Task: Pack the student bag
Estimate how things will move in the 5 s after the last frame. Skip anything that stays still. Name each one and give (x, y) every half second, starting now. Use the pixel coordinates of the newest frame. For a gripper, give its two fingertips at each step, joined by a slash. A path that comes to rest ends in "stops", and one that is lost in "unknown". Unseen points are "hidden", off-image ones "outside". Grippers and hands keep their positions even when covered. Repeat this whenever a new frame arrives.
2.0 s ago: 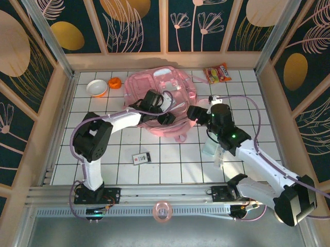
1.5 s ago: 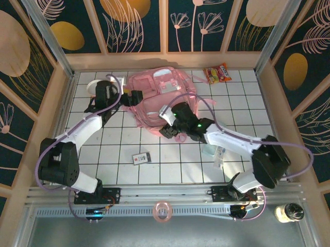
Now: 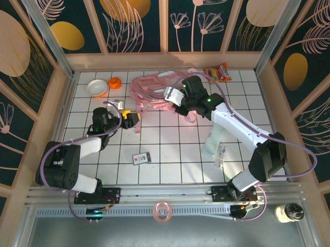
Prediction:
pink backpack: (162, 93) (162, 93) (161, 94) (161, 94) (161, 99) (161, 101) (161, 101) (162, 101) (166, 102) stops
robot's left gripper: (130, 112)/(139, 114) (140, 103)/(147, 106) (147, 108)/(147, 108) (154, 115)/(154, 115) (152, 125)/(152, 125) (151, 127)/(151, 127) (152, 126)/(152, 126) (158, 125)/(159, 126) (150, 112)/(156, 127) (158, 118)/(160, 126) (162, 118)/(162, 118)
robot's right gripper: (173, 103)/(174, 102) (173, 104)/(173, 103) (174, 104)/(174, 103) (169, 108)/(169, 108) (168, 116)/(172, 107) (165, 121)/(168, 113) (161, 122)/(162, 118) (159, 115)/(159, 115) (172, 122)/(172, 122) (173, 123)/(173, 123) (179, 113)/(185, 110)

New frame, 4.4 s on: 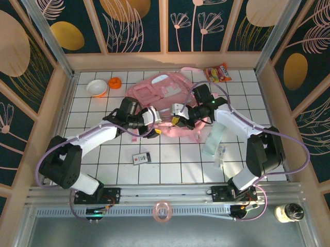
robot's left gripper: (156, 116)/(160, 131) (162, 119)/(162, 119) (162, 118)/(162, 118) (163, 118)/(163, 118) (163, 118)/(163, 118) (162, 118)/(162, 118) (161, 118)/(161, 118) (161, 118)/(161, 118) (151, 110)/(151, 110) (165, 115)/(168, 129) (168, 123)/(168, 123)
robot's right gripper: (172, 123)/(172, 123) (179, 113)/(185, 108) (173, 124)/(180, 125) (174, 122)/(178, 123) (180, 121)/(181, 121) (182, 119)/(188, 120) (174, 121)/(181, 121) (179, 123)/(179, 123) (191, 125)/(191, 125) (175, 131)/(176, 131) (177, 127)/(179, 126)

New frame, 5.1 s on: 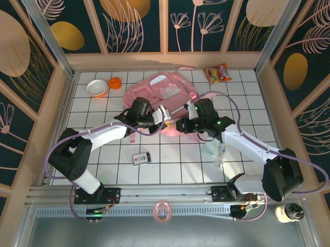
pink backpack: (162, 103) (163, 103) (166, 104) (166, 104) (166, 104) (164, 103) (160, 103) (159, 105) (157, 106) stops
robot's left gripper: (168, 123)/(168, 123) (169, 121)/(169, 122) (172, 121)/(172, 121) (173, 121)/(173, 121) (173, 121)/(173, 121) (171, 119)/(171, 120) (164, 119)/(164, 120) (158, 120)/(163, 135) (170, 133)/(170, 133) (170, 134)/(170, 134) (166, 128)/(166, 129)
robot's right gripper: (176, 126)/(180, 126) (174, 128)/(180, 128) (174, 119)/(181, 121) (177, 123)/(183, 124) (179, 124)/(181, 124) (187, 121)/(187, 121) (191, 120)/(191, 120) (179, 137)/(179, 137) (180, 137)/(180, 137) (176, 135)/(179, 134) (183, 128)/(183, 128)

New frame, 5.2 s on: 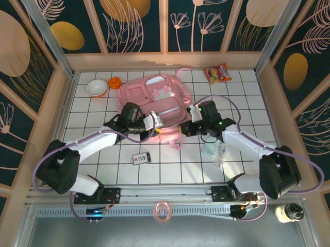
pink backpack: (155, 107) (155, 111) (154, 111) (154, 111) (153, 112) (152, 113) (152, 113) (153, 112) (153, 110) stops
robot's left gripper: (159, 126)/(160, 130) (166, 127)/(168, 139) (166, 135)/(166, 136) (165, 134)/(166, 134) (158, 133)/(158, 133) (157, 127)/(161, 139) (151, 117)/(157, 134) (154, 123)/(156, 128) (154, 105)/(154, 105) stops
robot's right gripper: (180, 130)/(180, 130) (173, 139)/(173, 139) (173, 136)/(174, 136) (173, 135)/(173, 135) (181, 130)/(181, 130) (177, 127)/(183, 128) (179, 129)/(184, 131) (178, 130)/(183, 131) (168, 131)/(175, 130) (167, 133)/(174, 133) (165, 132)/(172, 132)

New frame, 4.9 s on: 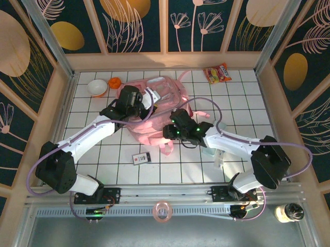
robot's left gripper: (155, 104)/(155, 104) (154, 104)/(154, 104) (152, 110)/(157, 117) (156, 124)/(159, 139) (161, 132)/(161, 132) (164, 133)/(164, 134) (164, 131)/(164, 132) (160, 130)/(160, 130) (158, 128)/(158, 128) (152, 134)/(152, 136) (154, 120)/(160, 135)
robot's right gripper: (165, 132)/(172, 132) (169, 130)/(170, 130) (168, 132)/(168, 132) (168, 132)/(168, 132) (169, 131)/(169, 131) (168, 132)/(171, 133) (174, 130)/(174, 130) (171, 130)/(171, 130) (175, 128)/(175, 128) (175, 133)/(178, 133) (173, 133)/(179, 133)

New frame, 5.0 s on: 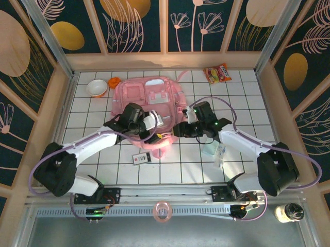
robot's left gripper: (154, 120)/(160, 135) (157, 137)/(157, 137) (158, 138)/(158, 139) (159, 138)/(159, 138) (160, 138)/(160, 138) (160, 138)/(160, 138) (160, 135)/(160, 135) (161, 134)/(161, 134) (161, 134)/(161, 134) (155, 126)/(160, 140) (160, 139)/(161, 141)
robot's right gripper: (173, 133)/(179, 133) (171, 134)/(176, 134) (171, 133)/(175, 134) (167, 138)/(170, 137) (163, 139)/(167, 138) (164, 139)/(167, 138) (168, 136)/(168, 136) (168, 135)/(169, 135) (167, 137)/(169, 137) (172, 141)/(172, 141) (172, 141)/(172, 141)

